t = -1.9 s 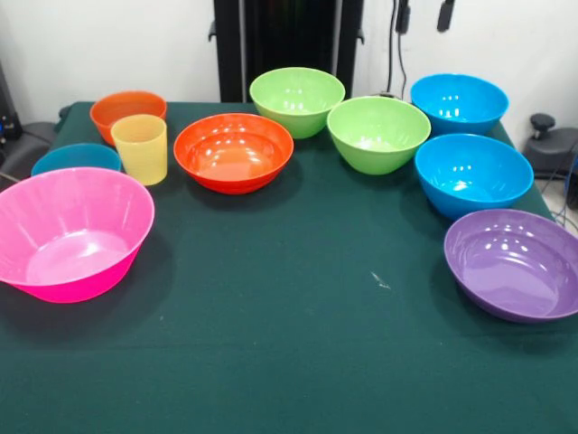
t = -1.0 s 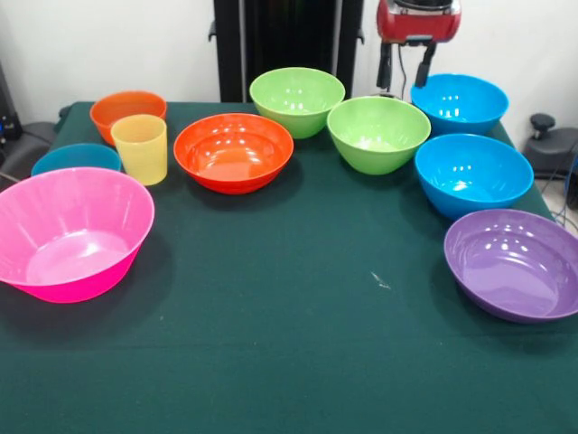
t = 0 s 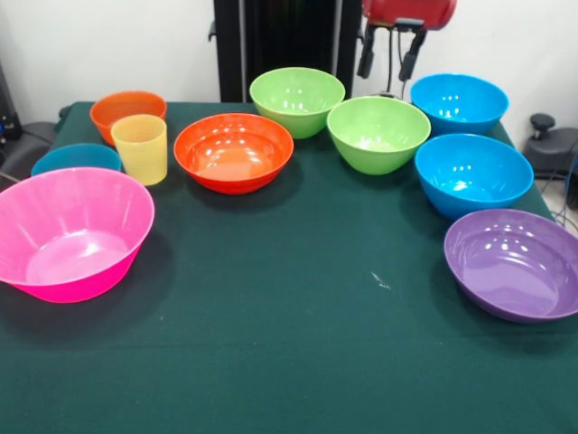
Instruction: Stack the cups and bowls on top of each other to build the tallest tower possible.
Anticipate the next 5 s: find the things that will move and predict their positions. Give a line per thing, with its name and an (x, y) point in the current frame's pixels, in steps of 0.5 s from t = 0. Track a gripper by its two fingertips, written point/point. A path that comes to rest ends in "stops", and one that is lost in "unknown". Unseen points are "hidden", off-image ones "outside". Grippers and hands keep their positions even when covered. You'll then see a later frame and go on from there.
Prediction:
gripper: (402, 81)/(372, 79) (392, 87)/(359, 84) (380, 111)/(345, 108) (362, 146)/(326, 144) (347, 171)/(310, 170) (352, 180)/(314, 180) (352, 179)/(314, 179) (341, 152)/(303, 150) (316, 140)/(277, 131) (287, 111)/(249, 99) (267, 103)/(233, 90)

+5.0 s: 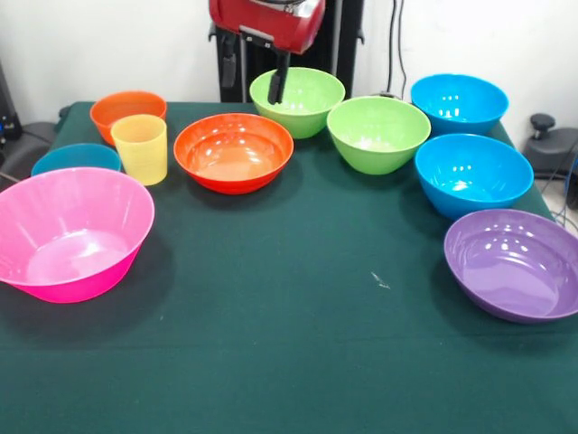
gripper: (269, 102)/(234, 89) (256, 113)/(223, 100) (240, 141)/(209, 128) (231, 156)/(201, 142) (210, 153)/(180, 139) (188, 134)/(157, 118) (153, 99)/(122, 82) (164, 85)/(136, 70) (208, 95)/(181, 85) (238, 103)/(211, 96) (249, 98)/(220, 92)

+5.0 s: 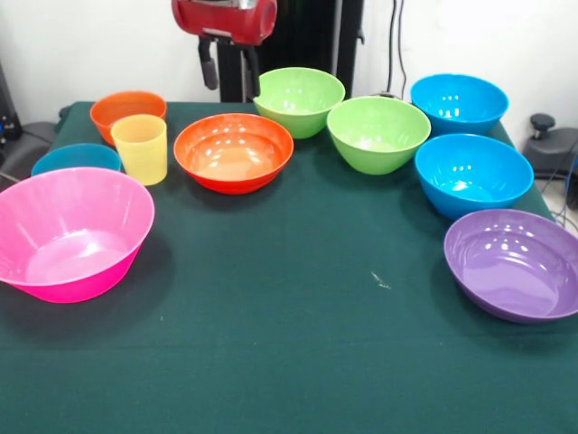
gripper: (250, 96)/(219, 90) (237, 87)/(205, 81) (224, 92)/(192, 85) (219, 100)/(188, 93) (190, 106)/(160, 98) (176, 108)/(147, 101) (169, 117)/(139, 110) (159, 124)/(130, 116) (165, 136)/(139, 127) (177, 143)/(153, 132) (175, 138)/(152, 126)

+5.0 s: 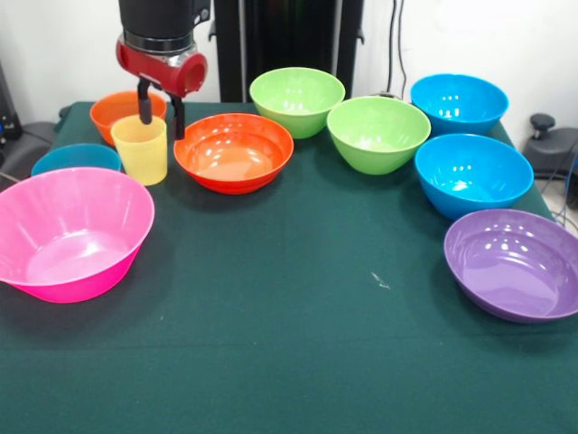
gripper: (175, 138)/(152, 126) (164, 130)/(141, 117) (153, 127)/(133, 112) (155, 132)/(135, 117) (155, 137)/(136, 122) (149, 141)/(130, 126) (145, 144)/(127, 129) (146, 145)/(128, 131) (153, 150)/(135, 135) (158, 153)/(140, 139) (156, 155)/(138, 141)

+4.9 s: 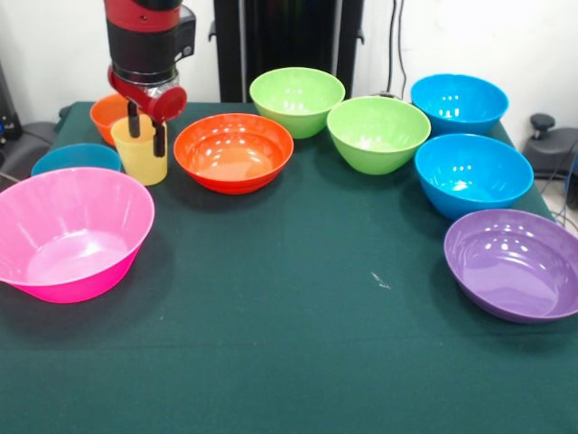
gripper: (157, 155)/(139, 140) (153, 158)/(136, 144) (165, 164)/(148, 150) (171, 167)/(154, 153) (171, 167)/(154, 153) (171, 167)/(153, 152) (170, 166)/(152, 152) (169, 166)/(152, 152) (161, 160)/(161, 160) stops

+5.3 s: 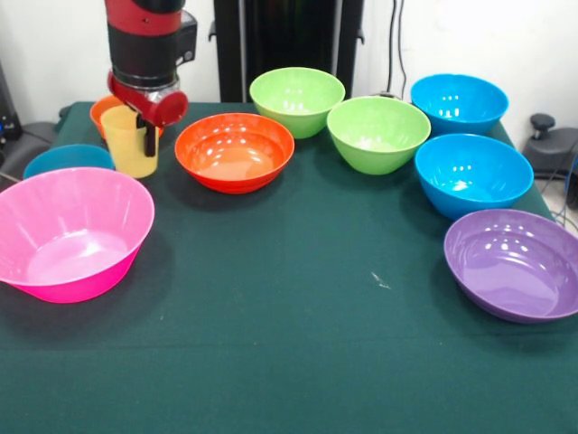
yellow cup: (130, 141) (118, 130) (132, 127) (163, 116) (192, 112) (221, 114) (256, 129) (289, 153) (315, 180) (333, 205) (345, 220)
gripper: (147, 154)/(147, 154) (137, 143)/(137, 143) (151, 140)/(151, 140) (186, 129)/(186, 129) (214, 126)/(214, 126) (244, 123)/(244, 123) (287, 137)/(287, 137) (317, 156)/(317, 156) (345, 181)/(345, 181) (374, 210)/(374, 210) (376, 220)/(376, 220)

